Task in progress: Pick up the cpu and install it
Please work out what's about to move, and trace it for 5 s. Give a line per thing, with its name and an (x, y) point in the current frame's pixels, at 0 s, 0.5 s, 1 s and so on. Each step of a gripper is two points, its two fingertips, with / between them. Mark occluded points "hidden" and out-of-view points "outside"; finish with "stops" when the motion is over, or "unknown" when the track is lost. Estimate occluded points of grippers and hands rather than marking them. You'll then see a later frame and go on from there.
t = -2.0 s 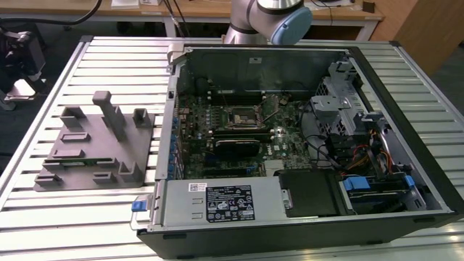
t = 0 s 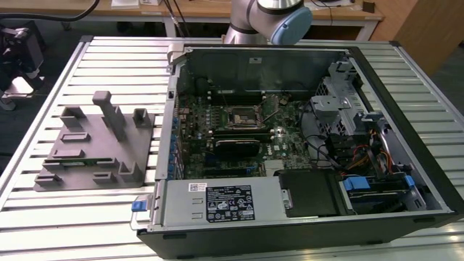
silver CPU chip: (17, 86) (17, 85) (16, 84) (13, 80) (9, 76) (6, 72) (9, 69) (23, 68) (36, 68) (52, 68) (67, 68)
gripper: (43, 106)/(18, 107) (43, 105)/(17, 106) (41, 103)/(16, 104) (38, 100)/(12, 101) (36, 96)/(9, 97) (33, 93)/(5, 94) (30, 89)/(2, 90) (37, 89)/(10, 90) (54, 88)/(27, 89) (76, 87)/(49, 88) (90, 87)/(63, 88)

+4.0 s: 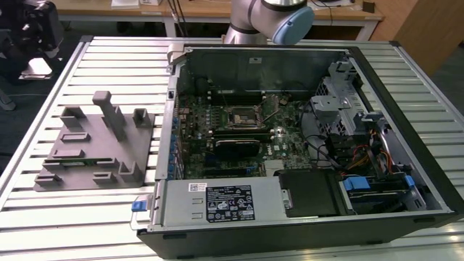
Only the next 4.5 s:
silver CPU chip: (36, 68) (52, 68) (67, 68) (82, 68) (95, 67) (104, 68) (113, 68) (121, 68) (133, 68) (146, 69)
gripper: (54, 88)/(27, 89) (76, 87)/(49, 88) (90, 87)/(63, 88) (104, 86)/(77, 87) (118, 86)/(91, 87) (128, 86)/(102, 87) (135, 86)/(109, 87) (140, 86)/(115, 87) (147, 86)/(122, 87) (161, 86)/(135, 87)

